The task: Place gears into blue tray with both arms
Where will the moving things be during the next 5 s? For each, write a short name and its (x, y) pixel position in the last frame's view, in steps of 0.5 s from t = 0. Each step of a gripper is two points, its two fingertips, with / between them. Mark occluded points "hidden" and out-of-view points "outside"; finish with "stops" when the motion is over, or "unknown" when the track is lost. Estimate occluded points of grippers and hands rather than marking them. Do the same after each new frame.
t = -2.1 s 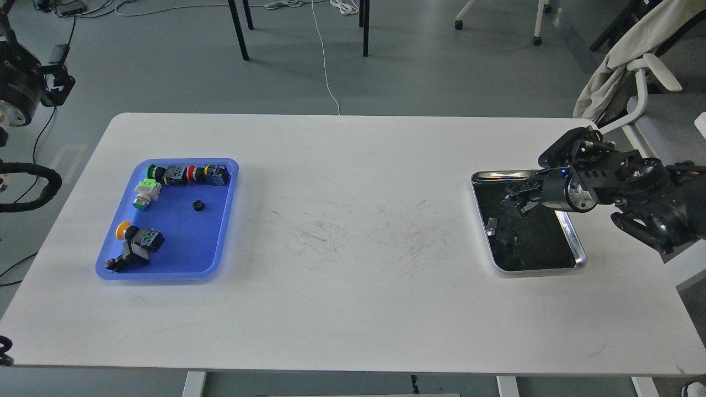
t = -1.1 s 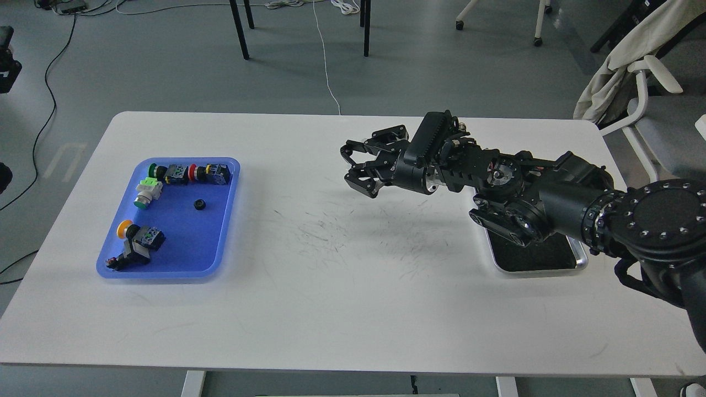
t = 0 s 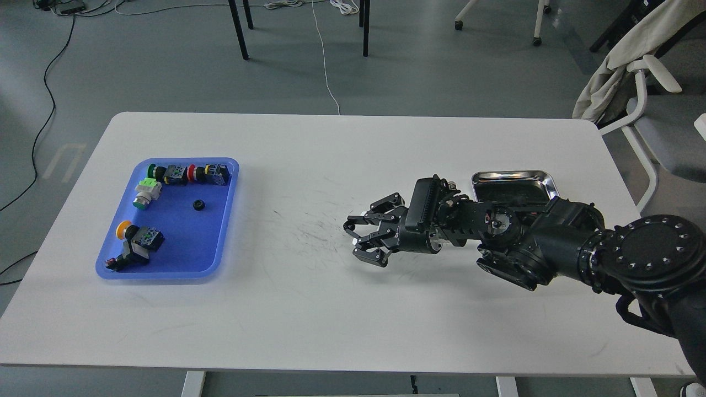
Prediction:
small black gear: (347, 226) (347, 222) (353, 227) (355, 237) (355, 244) stops
robot's left gripper: outside outside outside outside outside outside outside/(35, 28) (161, 77)/(171, 120) (210, 137)/(205, 167) (283, 223)/(261, 219) (306, 236)/(283, 210)
robot's right gripper: (350, 232)/(350, 232) (351, 226)/(351, 225) (355, 232)/(355, 231) (355, 241)/(356, 239) (354, 259)/(363, 232) (338, 195)/(362, 166) (375, 106)/(408, 98) (514, 60)/(535, 84) (564, 74)/(576, 106) (628, 86)/(620, 127) (635, 87)/(624, 128)

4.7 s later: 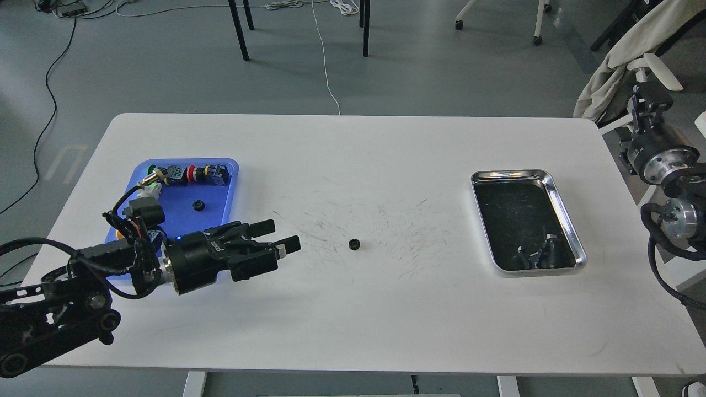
small black gear: (354, 245) (354, 245) (354, 245) hidden hidden (354, 245) (355, 245) (353, 244) (318, 201) (282, 158) (193, 174)
robot's left gripper: (298, 237)/(275, 224) (313, 212)/(289, 182) (372, 231)/(351, 193) (390, 235)/(370, 203) (384, 238)/(370, 215) (372, 247)/(358, 225) (366, 255)/(354, 237) (364, 251)/(360, 244) (355, 256)/(353, 253) (279, 152)/(277, 148) (189, 180)/(185, 177)
robot's right gripper: (634, 86)/(623, 127) (635, 88)/(625, 129) (638, 87)/(628, 128) (651, 86)/(641, 127) (658, 84)/(648, 125) (658, 82)/(648, 124) (666, 81)/(656, 123) (665, 83)/(655, 125) stops

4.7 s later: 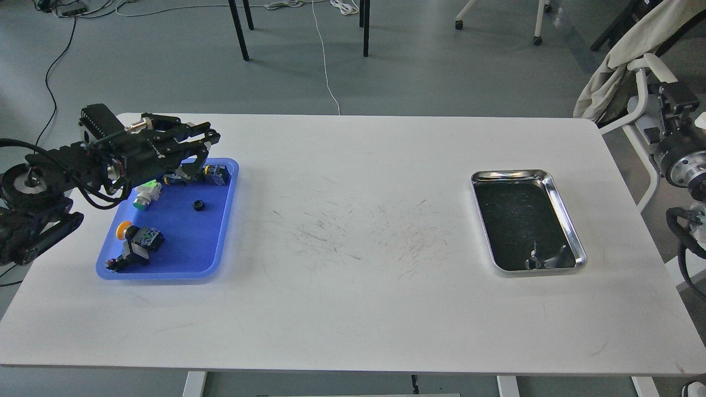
small black gear: (213, 135) (183, 203) (191, 224) (195, 225) stops
robot's left gripper: (217, 135)/(214, 132) (187, 203)/(184, 200) (196, 223)/(192, 219) (203, 225)/(195, 217) (199, 229)/(188, 219) (176, 177)/(146, 162) (92, 88)/(53, 100) (82, 39)/(84, 79) (98, 20)/(122, 67) (72, 11)/(110, 60) (110, 61)/(139, 105)
robot's right gripper: (661, 86)/(653, 128) (658, 86)/(651, 127) (657, 88)/(651, 129) (657, 88)/(651, 128) (657, 87)/(651, 128) (657, 90)/(651, 131) (655, 89)/(649, 130) (649, 84)/(639, 127) (668, 62)/(642, 107) (685, 51)/(651, 98) (676, 64)/(646, 109)

